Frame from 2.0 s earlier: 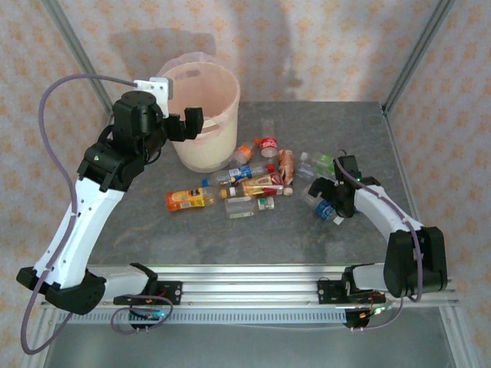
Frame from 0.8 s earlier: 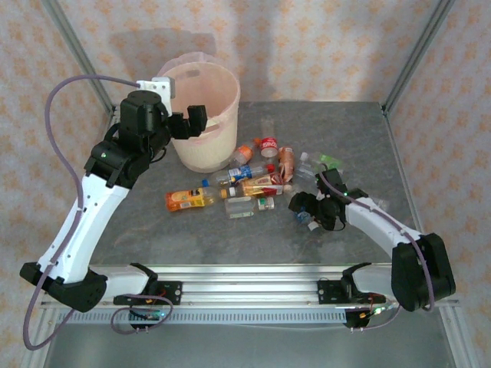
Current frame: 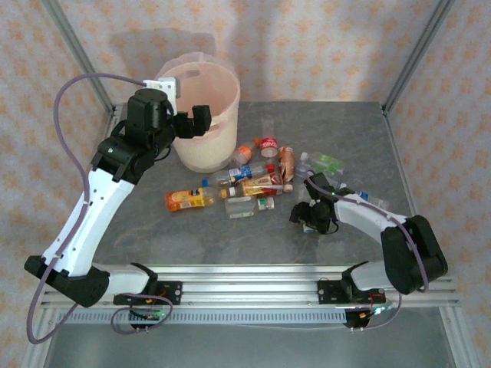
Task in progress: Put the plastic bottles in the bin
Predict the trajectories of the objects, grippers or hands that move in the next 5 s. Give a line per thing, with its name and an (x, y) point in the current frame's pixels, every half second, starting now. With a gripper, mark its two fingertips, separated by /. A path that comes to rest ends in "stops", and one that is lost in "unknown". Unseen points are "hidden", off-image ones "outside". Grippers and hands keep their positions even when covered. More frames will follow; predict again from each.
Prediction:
clear bottle with blue label: (303, 208) (305, 205) (304, 193) (306, 173) (293, 148) (281, 140) (274, 136) (245, 108) (207, 83) (197, 88) (196, 98)
robot's left gripper: (169, 109)/(203, 109) (170, 109)/(203, 109) (170, 110)/(204, 109) (194, 115)/(225, 114) (255, 119)/(281, 122) (271, 124)/(296, 128) (277, 124)/(288, 125) (249, 94)/(264, 97) (191, 56)/(208, 57) (187, 67)/(202, 69) (188, 83)/(203, 86)
robot's right gripper: (295, 220)/(311, 226) (298, 218)/(310, 222) (300, 215)/(311, 219) (296, 190)/(307, 192) (283, 164)/(294, 164) (270, 161)/(280, 160) (264, 159)/(278, 156) (268, 162)/(293, 161) (289, 162)/(318, 166) (321, 161)/(350, 175) (356, 180)/(375, 204)

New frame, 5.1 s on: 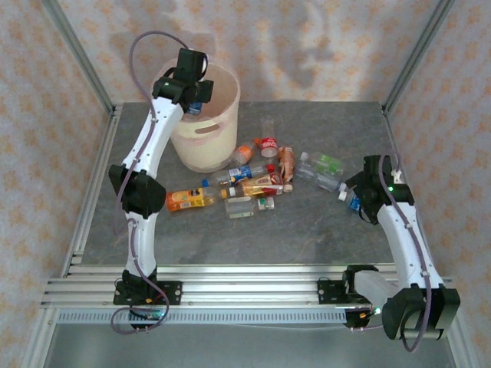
clear bottle with blue label: (366, 202) (366, 202) (366, 202) (365, 202) (364, 200) (364, 194) (354, 175) (322, 155) (288, 148) (279, 146) (275, 143)
robot's left gripper: (186, 84)/(203, 88) (180, 83)/(205, 90) (159, 71)/(193, 77) (148, 84)/(184, 86) (145, 90)/(181, 88) (150, 93)/(184, 89) (161, 94)/(192, 87) (214, 99)/(240, 95) (253, 111)/(274, 113) (260, 121)/(279, 127) (267, 125)/(282, 131)
robot's right gripper: (357, 186)/(375, 211) (363, 192)/(376, 218) (364, 190)/(374, 215) (360, 189)/(369, 210) (354, 193)/(366, 214) (350, 197)/(359, 210) (348, 169)/(359, 181) (307, 156)/(320, 160) (274, 153)/(288, 151) (263, 152)/(275, 148) (259, 150)/(270, 146)

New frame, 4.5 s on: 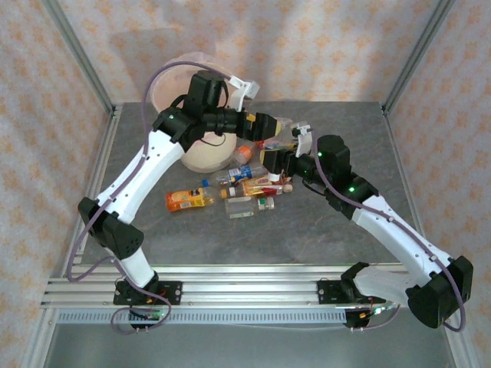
clear bottle with blue label: (279, 146) (275, 143) (268, 136) (258, 123) (247, 110) (220, 90) (188, 81) (187, 89) hidden hidden hidden
robot's left gripper: (260, 121)/(279, 127) (267, 125)/(282, 131) (270, 126)/(282, 131) (271, 124)/(279, 128) (266, 117)/(276, 120) (202, 62)/(217, 64) (180, 60)/(195, 64) (181, 76)/(194, 83) (177, 84)/(191, 93) (174, 80)/(195, 92) (146, 60)/(180, 69)
robot's right gripper: (262, 152)/(275, 148) (259, 150)/(270, 146) (255, 146)/(266, 142) (253, 145)/(267, 139) (256, 146)/(277, 141) (270, 145)/(294, 145) (278, 149)/(305, 154) (286, 148)/(313, 157) (302, 151)/(328, 166) (303, 156)/(328, 173) (302, 159)/(327, 175)

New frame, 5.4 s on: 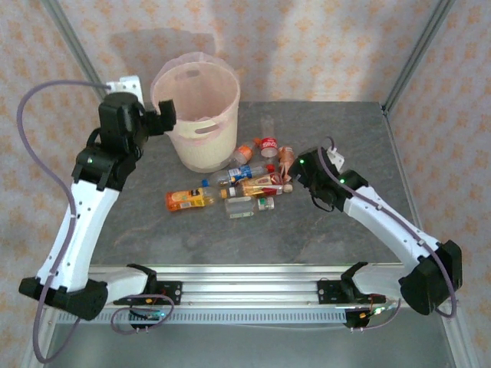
square clear bottle with green neck band: (248, 206) (248, 206) (248, 206) (248, 207) (253, 211) (256, 215) (258, 217) (258, 216) (259, 215) hidden (265, 191)
robot's left gripper: (127, 106)/(164, 102) (131, 156)/(162, 146) (136, 162)/(166, 151) (140, 162)/(169, 153) (144, 161)/(173, 152) (161, 165)/(190, 160) (192, 181)/(221, 185) (228, 204)/(253, 217) (240, 211)/(261, 225) (243, 217)/(258, 227) (248, 205)/(260, 212)
robot's right gripper: (298, 169)/(322, 185) (262, 193)/(286, 206) (246, 196)/(270, 209) (243, 195)/(265, 209) (244, 199)/(266, 210) (252, 203)/(274, 213) (256, 199)/(278, 210) (275, 183)/(296, 199) (296, 179)/(318, 197) (298, 180)/(320, 198) (302, 179)/(324, 197)

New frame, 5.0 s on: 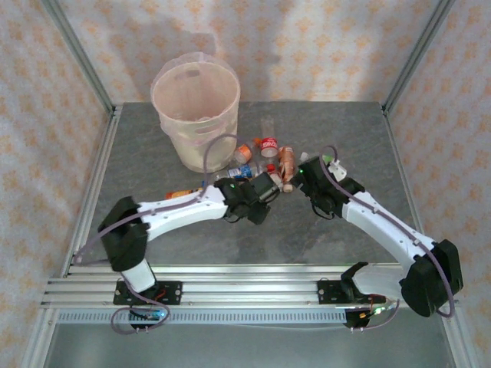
square clear bottle with green neck band: (265, 191) (245, 105) (216, 80) hidden hidden hidden hidden hidden hidden hidden hidden
robot's left gripper: (249, 204)/(261, 211) (230, 122)/(246, 128) (194, 76)/(210, 80) (181, 91)/(195, 96) (184, 99)/(201, 106) (184, 103)/(205, 113) (172, 88)/(197, 96) (141, 103)/(176, 102) (141, 129)/(173, 122) (144, 130)/(176, 123) (145, 131)/(177, 124)
robot's right gripper: (302, 179)/(324, 197) (305, 179)/(328, 197) (305, 180)/(328, 198) (304, 181)/(327, 199) (304, 182)/(326, 200) (298, 188)/(321, 205) (294, 183)/(314, 198) (297, 167)/(317, 179) (305, 162)/(330, 171) (304, 166)/(330, 168) (303, 171)/(329, 172)

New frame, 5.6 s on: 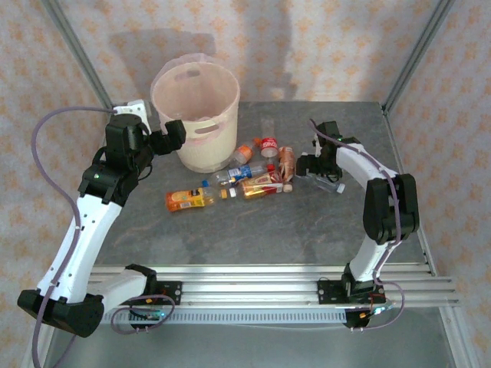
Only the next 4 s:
unlabelled clear bottle with white cap: (319, 180) (317, 184) (319, 180) (316, 182) (313, 184) (311, 185) (311, 182) (305, 157) (277, 147)
robot's left gripper: (145, 131)/(177, 124) (145, 131)/(177, 124) (145, 130)/(177, 123) (145, 130)/(177, 123) (145, 130)/(177, 123) (146, 130)/(177, 123) (146, 130)/(177, 122) (165, 126)/(193, 119) (227, 123)/(251, 124)
robot's right gripper: (302, 172)/(326, 173) (297, 176)/(321, 180) (305, 180)/(331, 181) (308, 179)/(334, 178) (305, 185)/(329, 185) (304, 196)/(323, 197) (308, 196)/(318, 196) (303, 169)/(313, 170) (266, 163)/(275, 162)

